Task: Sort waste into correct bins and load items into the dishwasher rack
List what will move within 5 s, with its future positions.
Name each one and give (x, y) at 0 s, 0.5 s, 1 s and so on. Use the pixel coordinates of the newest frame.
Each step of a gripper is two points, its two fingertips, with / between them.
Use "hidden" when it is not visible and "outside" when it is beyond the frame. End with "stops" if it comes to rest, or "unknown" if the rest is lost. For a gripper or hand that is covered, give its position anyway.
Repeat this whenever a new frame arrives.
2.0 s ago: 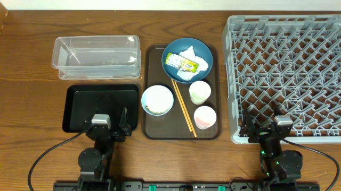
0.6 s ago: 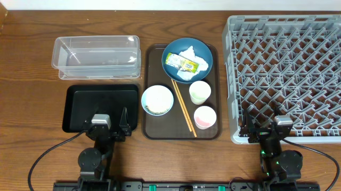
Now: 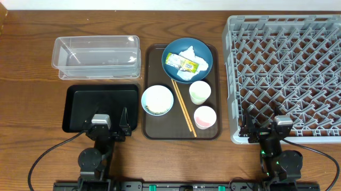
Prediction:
robot's left gripper: (99, 108)/(125, 109) (99, 109)/(124, 109) (101, 113)/(126, 112) (109, 116)/(133, 115) (111, 116)/(135, 114) (125, 83)/(149, 84) (162, 49)/(183, 49) (177, 64)/(196, 57) (175, 65)/(193, 58) (179, 68)/(193, 63) (184, 66)/(187, 65)
robot's right gripper: (245, 109)/(273, 108) (246, 109)/(274, 108) (249, 109)/(278, 109) (245, 104)/(273, 106) (241, 105)/(268, 107) stops

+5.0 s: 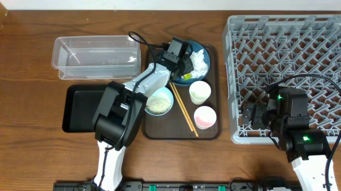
yellow snack wrapper: (180, 69) (162, 56) (125, 51) (115, 52) (118, 56) stops
crumpled white napkin: (193, 64) (192, 65) (192, 65) (192, 65) (192, 65) (192, 65) (192, 65) (189, 61) (182, 53) (146, 43) (120, 49)
robot's left gripper: (185, 66)/(186, 65) (170, 49)/(171, 49) (117, 41)/(118, 40) (108, 48)/(116, 41) (113, 48)/(125, 40) (167, 46)/(182, 47) (175, 63)/(190, 65) (185, 69)/(193, 71) (183, 64)/(184, 64) (136, 37)/(136, 37) (104, 47)/(113, 45)

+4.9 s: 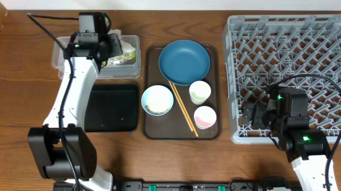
crumpled white napkin: (120, 47) (119, 57) hidden (118, 56) stops
pink cup: (205, 117) (205, 117) (205, 117) (205, 117) (205, 117) (202, 117) (197, 105) (179, 67) (199, 81) (204, 86) (207, 89)
robot's left gripper: (110, 46)/(112, 45) (104, 47)/(116, 44) (147, 80)/(161, 80) (183, 102)/(197, 107) (190, 114)/(200, 118) (195, 116)/(195, 117) (187, 103)/(187, 103) (169, 69)/(169, 69) (192, 84)/(192, 84) (197, 88)/(197, 88) (198, 88)/(198, 88)
robot's right gripper: (242, 106)/(270, 109) (242, 106)/(270, 109) (242, 106)/(270, 109) (242, 106)/(270, 109) (242, 107)/(270, 110) (242, 107)/(270, 110) (246, 104)/(273, 108) (231, 103)/(256, 99) (212, 112)/(226, 96) (209, 107)/(216, 84) (210, 103)/(215, 81)

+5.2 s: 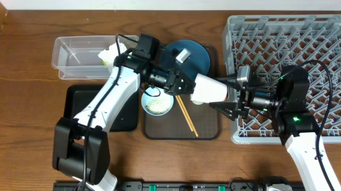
pink cup: (209, 90) (209, 91) (210, 92) (233, 81) (299, 73) (313, 84) (327, 95) (340, 106) (337, 107) stops
robot's left gripper: (201, 91)/(201, 91) (202, 92)/(202, 92) (196, 94)/(201, 94) (138, 90)/(150, 90) (122, 86)/(135, 85) (121, 85)/(135, 85) (121, 86)/(135, 85) (121, 85)/(135, 85) (121, 85)/(135, 85) (123, 78)/(140, 78) (163, 74)/(178, 77)
robot's right gripper: (210, 103)/(215, 81) (210, 101)/(214, 85) (211, 102)/(216, 89) (234, 88)/(247, 83) (292, 81)/(311, 85) (338, 80)/outside outside outside (340, 97)/outside (327, 73)/outside (281, 61)/(303, 68)

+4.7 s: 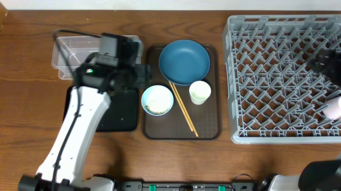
pale green cup: (200, 92) (200, 92) (196, 96) (190, 94) (180, 73) (193, 74) (198, 78) (201, 78) (203, 77) stops
robot's left gripper: (136, 73)/(152, 75) (177, 79)/(191, 84) (188, 95)/(191, 96) (181, 91)/(182, 91) (172, 70)/(173, 70) (187, 74)/(187, 74) (193, 79)/(194, 79) (193, 79)/(194, 79) (198, 78)/(198, 78) stops
robot's right gripper: (309, 61)/(329, 73) (275, 61)/(298, 67) (274, 62)/(299, 69) (278, 64)/(305, 71) (249, 80)/(268, 81) (214, 95)/(220, 84) (208, 91)/(206, 74) (209, 89)/(206, 72) (205, 90)/(202, 75) stops

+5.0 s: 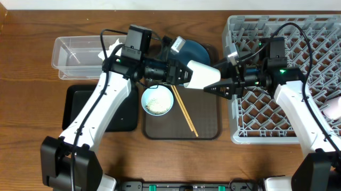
pale green cup: (202, 75) (208, 77) (256, 81) (305, 84) (325, 89) (322, 96) (321, 95) stops
robot's left gripper: (197, 77)/(198, 77) (160, 85)/(170, 84) (122, 84)/(136, 82) (121, 84)/(135, 82) (121, 84)/(135, 82) (120, 84)/(135, 82) (120, 85)/(135, 83) (118, 90)/(134, 87) stops
robot's right gripper: (204, 87)/(202, 74) (207, 86)/(215, 79) (261, 68)/(277, 68) (314, 81)/(332, 88) (321, 87)/(337, 96) (311, 87)/(334, 101) (313, 69)/(332, 81) (241, 41)/(262, 40) (200, 54)/(220, 51) (200, 66)/(210, 65) (205, 67)/(205, 67)

